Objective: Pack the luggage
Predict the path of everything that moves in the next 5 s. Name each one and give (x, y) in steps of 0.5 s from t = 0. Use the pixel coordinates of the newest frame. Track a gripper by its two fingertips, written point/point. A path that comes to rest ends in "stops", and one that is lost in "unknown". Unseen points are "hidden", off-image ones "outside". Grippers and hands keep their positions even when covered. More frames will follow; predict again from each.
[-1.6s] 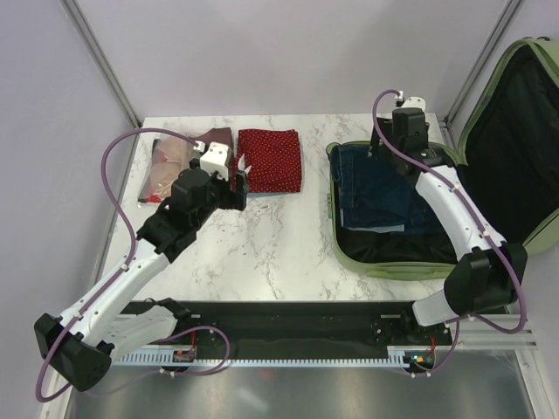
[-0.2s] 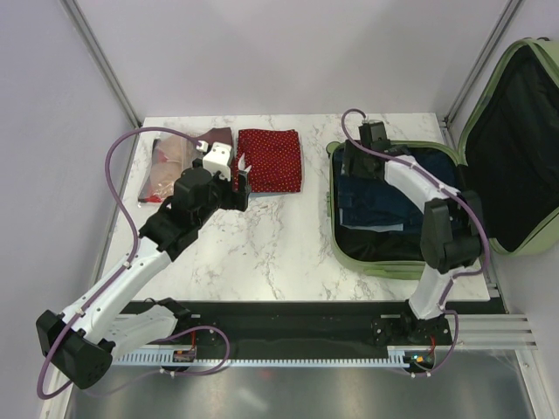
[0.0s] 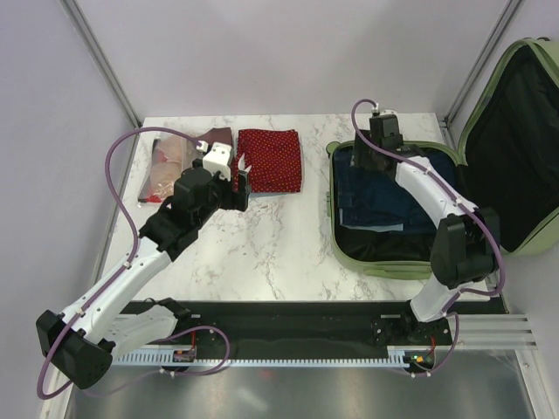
robot's right gripper: (355, 161)/(377, 164) (347, 164)/(364, 166) (345, 164)/(368, 167) (303, 140)/(328, 138) (279, 162)/(302, 161) (281, 159)/(304, 159) (280, 162)/(301, 163) (287, 162)/(297, 162) (279, 156)/(295, 156) (281, 156)/(297, 157) (285, 162)/(300, 163)

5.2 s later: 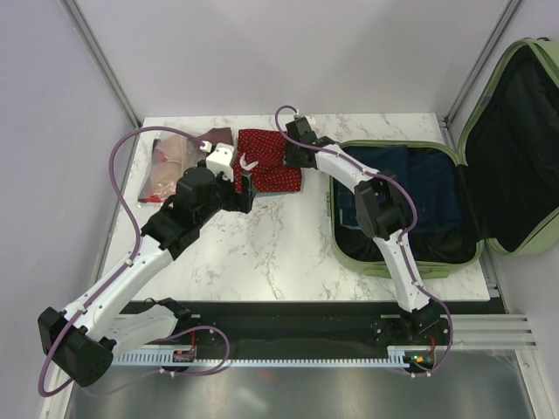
red polka-dot garment: (269, 161) (269, 160) (267, 160) (271, 165) (292, 176) (318, 181) (346, 180) (360, 185) (370, 187) stops
robot's right gripper: (288, 162)/(298, 163) (291, 161)/(292, 161) (284, 155)/(284, 155) (292, 157)/(292, 157) (308, 161)/(308, 161) (334, 166)/(334, 166) (380, 167)/(380, 167) (394, 179)/(394, 179) (402, 185)/(402, 185) (396, 182)/(420, 186) (374, 163)/(397, 168)

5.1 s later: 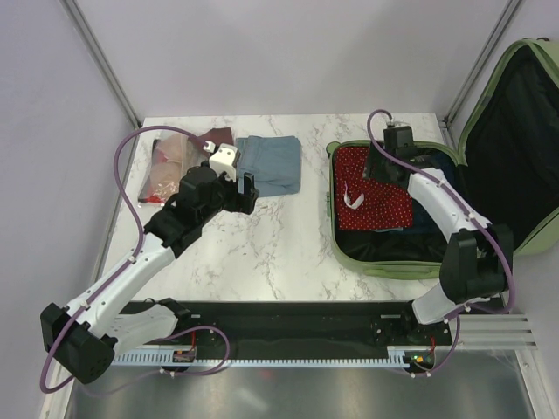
robot's right gripper: (366, 173)/(387, 177) (343, 192)/(362, 196) (341, 182)/(360, 186) (346, 151)/(364, 154) (346, 159)/(364, 162) (348, 152)/(371, 156) (287, 142)/(309, 142) (274, 162)/(295, 163) (282, 166)/(303, 169) (282, 165)/(300, 168) (289, 166)/(289, 166)

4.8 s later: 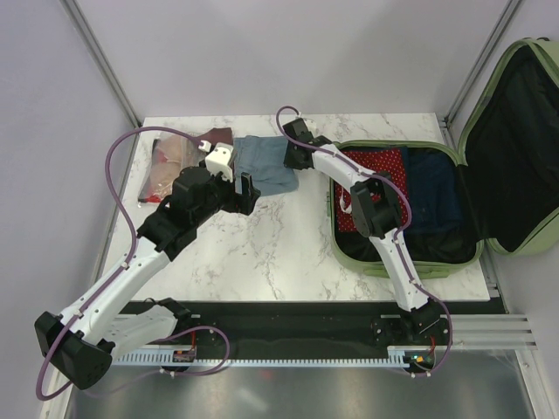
light blue folded garment: (266, 165) (273, 174) (295, 181) (323, 184) (346, 175) (359, 171) (368, 166) (378, 154) (384, 157) (390, 159) (396, 162)
robot's right gripper: (289, 166)/(290, 166) (293, 171)/(293, 171) (311, 165)/(311, 165) (340, 167)/(340, 167) (375, 156)/(375, 156) (389, 159)/(389, 159) (389, 147)/(389, 147) (392, 135)/(392, 135) (397, 129)/(397, 129) (392, 129)/(392, 129) (417, 146)/(417, 146)

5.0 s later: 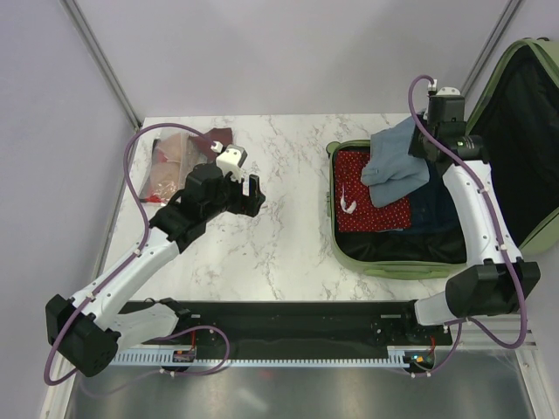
light blue folded garment: (397, 162) (403, 166) (409, 169) (415, 172) (419, 175) (419, 178) stops
robot's right gripper: (417, 146)/(417, 146) (431, 144)/(431, 144) (439, 155)/(439, 155) (446, 175)/(446, 175) (438, 177)/(458, 182) (420, 139)/(445, 148) (388, 160)/(404, 164) (400, 175)/(401, 175) (397, 179)/(405, 180) (402, 140)/(415, 143) (392, 152)/(398, 154)

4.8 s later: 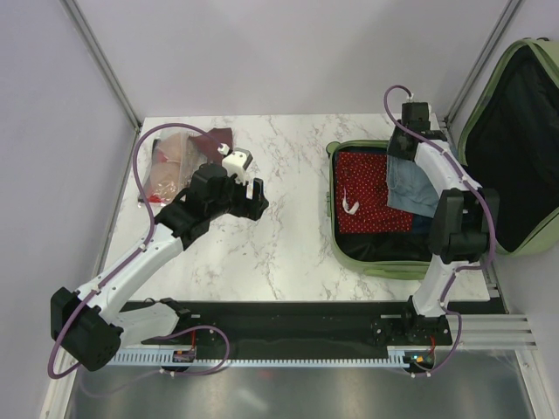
robot's right gripper: (393, 152)/(399, 154) (391, 155)/(397, 157) (390, 156)/(398, 158) (394, 141)/(402, 143) (389, 142)/(396, 144) (394, 128)/(401, 129) (391, 135)/(397, 136) (389, 145)/(395, 146) (387, 149)/(393, 151) (384, 152)/(393, 154) (375, 142)/(396, 148)

